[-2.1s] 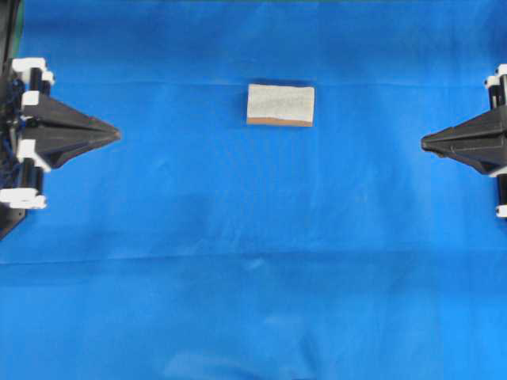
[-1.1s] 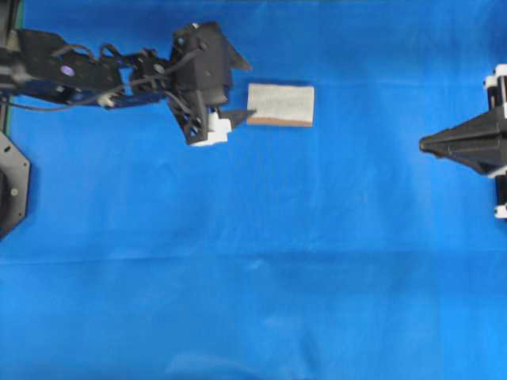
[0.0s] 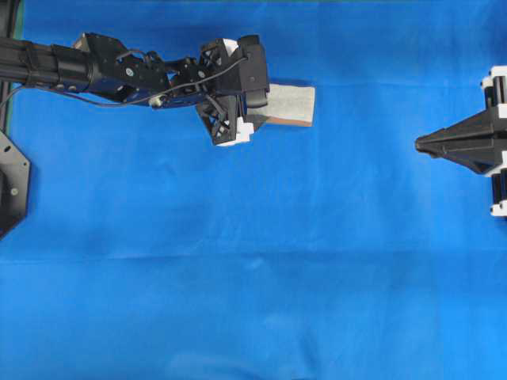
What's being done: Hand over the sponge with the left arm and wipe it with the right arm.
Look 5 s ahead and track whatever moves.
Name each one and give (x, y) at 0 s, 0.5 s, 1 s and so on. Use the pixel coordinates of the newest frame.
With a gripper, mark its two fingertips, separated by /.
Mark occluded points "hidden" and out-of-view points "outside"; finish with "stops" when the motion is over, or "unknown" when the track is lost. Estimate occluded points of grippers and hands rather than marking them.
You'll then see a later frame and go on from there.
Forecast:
grey and orange sponge: (280, 104) (282, 113) (283, 147) (282, 197) (283, 195) (283, 193) (281, 191) (278, 191) (276, 190) (275, 187) (277, 184)
robot's left gripper: (265, 78)/(271, 124) (270, 98)/(271, 112) (263, 142)/(263, 157) (262, 181)/(261, 197) (263, 179)/(262, 195) (263, 177)/(262, 193) (263, 176)/(262, 192) (262, 176)/(262, 190) (265, 175)/(264, 189) (261, 161)/(258, 211) (230, 150)/(226, 207)
robot's right gripper: (424, 155)/(422, 136) (422, 156)/(421, 137) (419, 149)/(419, 131) (414, 149)/(413, 131) (373, 172)/(371, 152) (328, 201)/(328, 142) (299, 213)/(300, 155) (288, 219)/(290, 165) (288, 209)/(289, 176) (292, 207)/(293, 175) (297, 205)/(299, 173)

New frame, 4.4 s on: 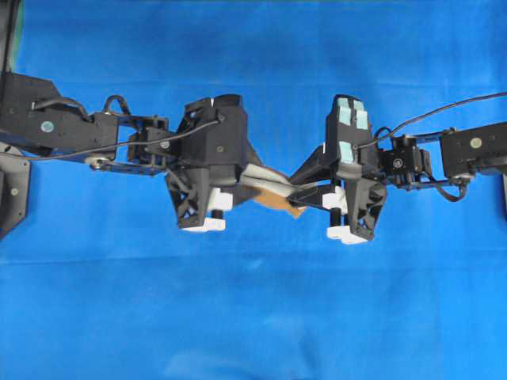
grey and orange sponge: (274, 188) (276, 183) (277, 188) (274, 197) (275, 166) (277, 146) (277, 186) (276, 213) (277, 184) (275, 194) (274, 193)
robot's left gripper: (266, 168)/(265, 199) (234, 152)/(230, 208) (227, 149)/(223, 206) stops
robot's right gripper: (290, 207)/(291, 175) (297, 205)/(299, 173) (295, 210)/(296, 180) (288, 220)/(288, 192) (288, 199)/(289, 172) (293, 148)/(296, 123) (294, 225)/(293, 198) (294, 245)/(292, 218) (294, 160)/(296, 135) (291, 173)/(293, 148) (293, 249)/(292, 223)

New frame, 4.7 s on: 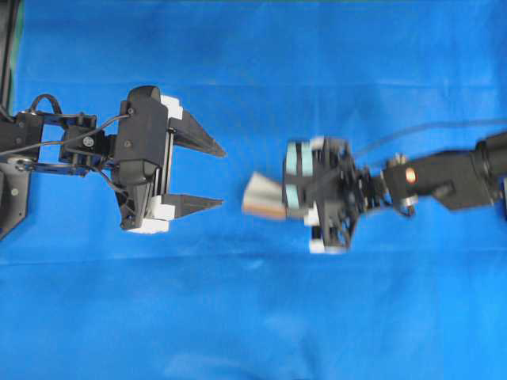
grey and orange sponge: (274, 199) (274, 188) (274, 177) (274, 166) (275, 168) stops
robot's left gripper: (227, 152)/(222, 209) (227, 152)/(222, 209) (227, 152)/(222, 209) (227, 152)/(222, 209) (227, 152)/(222, 209) (227, 152)/(222, 209) (227, 152)/(222, 209) (218, 150)/(213, 207) (135, 129)/(126, 192) (64, 131)/(53, 191) (62, 137)/(51, 195)
robot's right gripper: (291, 216)/(291, 190) (293, 239)/(291, 213) (289, 179)/(291, 154) (289, 184)/(291, 158) (288, 198)/(291, 153) (291, 191)/(295, 139) (310, 190)/(315, 133) (314, 185)/(320, 127) (398, 169)/(402, 103) (461, 172)/(463, 110) (459, 181)/(460, 122)

